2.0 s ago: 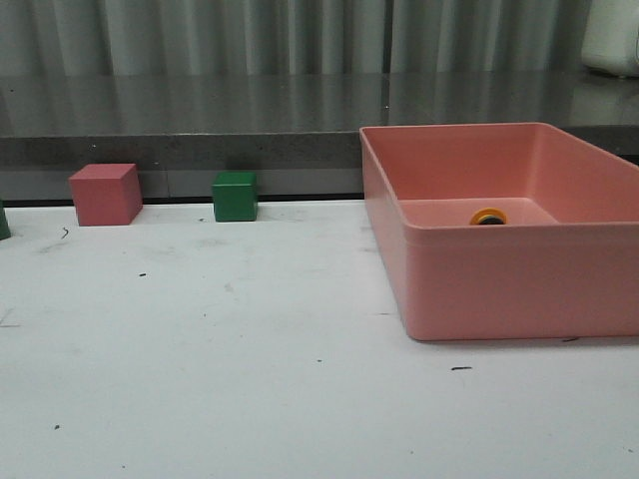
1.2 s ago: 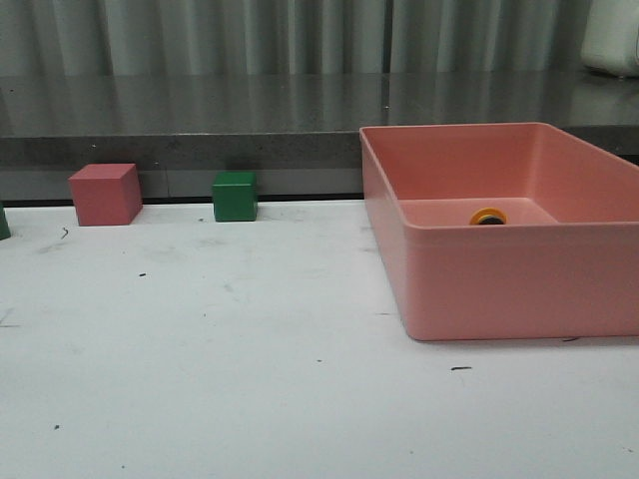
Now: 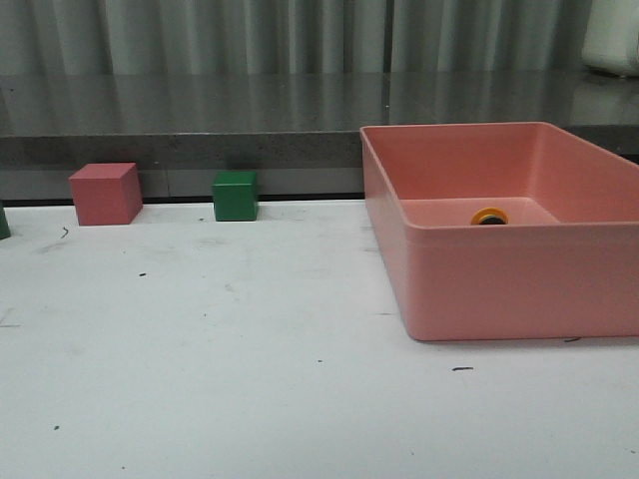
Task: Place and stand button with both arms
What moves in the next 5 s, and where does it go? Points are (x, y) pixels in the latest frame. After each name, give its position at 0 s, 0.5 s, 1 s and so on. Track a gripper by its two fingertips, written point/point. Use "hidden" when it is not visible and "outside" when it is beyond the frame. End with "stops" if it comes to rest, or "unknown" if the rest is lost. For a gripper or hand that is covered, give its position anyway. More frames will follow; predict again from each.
yellow-capped push button: (495, 242) (495, 242) (495, 242) (495, 242) (495, 242) (497, 235) (500, 227) (387, 119) (217, 111) (138, 227) (178, 297)
robot's right gripper: outside outside outside (532, 103)/(613, 110) (457, 214)/(526, 217) (459, 251)/(518, 255) (473, 234)/(511, 237) (436, 51)/(477, 58) (134, 120)/(189, 129) (134, 278)/(183, 280) (151, 313)/(198, 314)

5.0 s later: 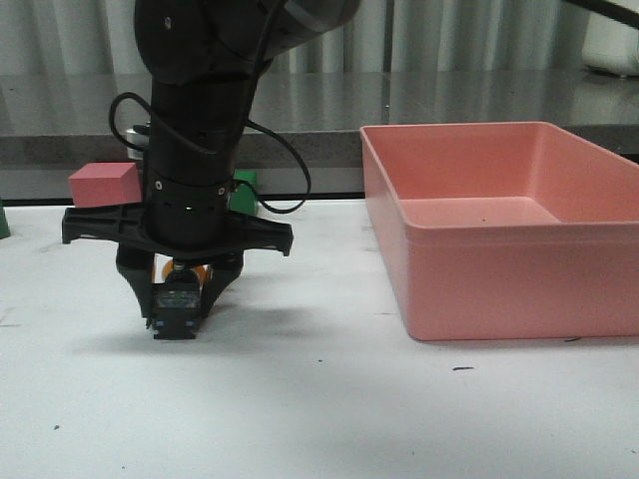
robot's left gripper: outside outside outside outside outside outside outside outside outside outside/(5, 25) (94, 207)/(179, 201)
robot's right gripper: (151, 313)/(198, 314) (140, 290)/(199, 291) (116, 103)/(118, 103) outside outside stops

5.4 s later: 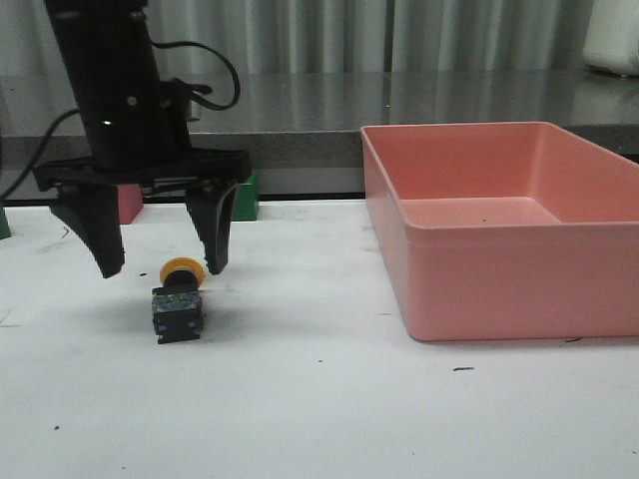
yellow-capped push button: (178, 300) (175, 271) (173, 242) (170, 213) (107, 190) (79, 169) (70, 229) (78, 265) (83, 281) stops
robot's left gripper: (125, 278)/(206, 275) (148, 308)/(215, 307) (164, 309)/(196, 309) (170, 211)/(199, 210) (125, 177)/(155, 178) (82, 165)/(110, 165) (80, 240)/(107, 240) (87, 282)/(114, 283) (76, 290)/(126, 292) (73, 198)/(125, 199) outside/(46, 41)

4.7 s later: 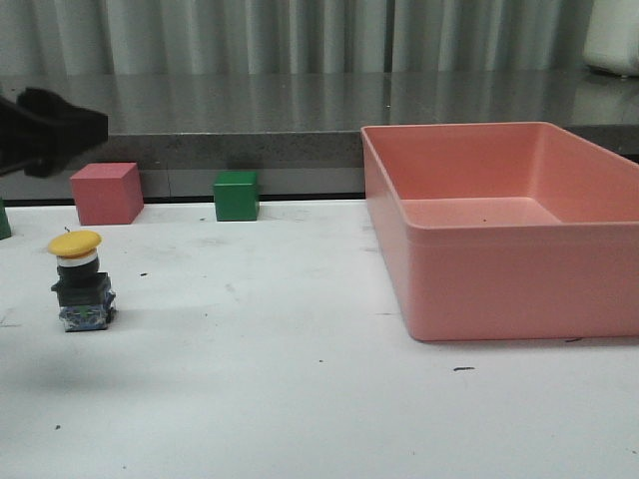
robot's left gripper: (55, 141)/(109, 140) outside outside stops

